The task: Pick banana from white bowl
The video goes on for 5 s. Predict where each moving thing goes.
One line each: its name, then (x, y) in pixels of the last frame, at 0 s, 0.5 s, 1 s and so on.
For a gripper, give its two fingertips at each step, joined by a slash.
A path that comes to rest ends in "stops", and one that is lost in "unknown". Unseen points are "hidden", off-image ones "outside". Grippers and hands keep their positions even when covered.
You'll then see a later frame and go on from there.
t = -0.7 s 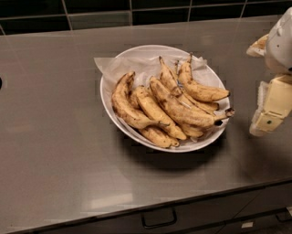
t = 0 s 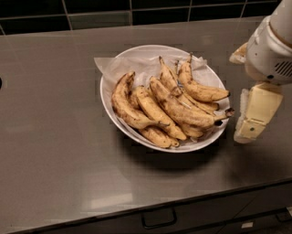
robot gripper: (231, 60)/(239, 140) (218, 75)/(224, 145) (204, 91)/(208, 150) (202, 100)/(206, 142) (202, 104)/(205, 138) (203, 99)/(206, 138) (205, 98)/(204, 137) (198, 101)/(194, 140) (195, 103)/(190, 139) (194, 105)/(188, 135) (193, 109)/(188, 131)

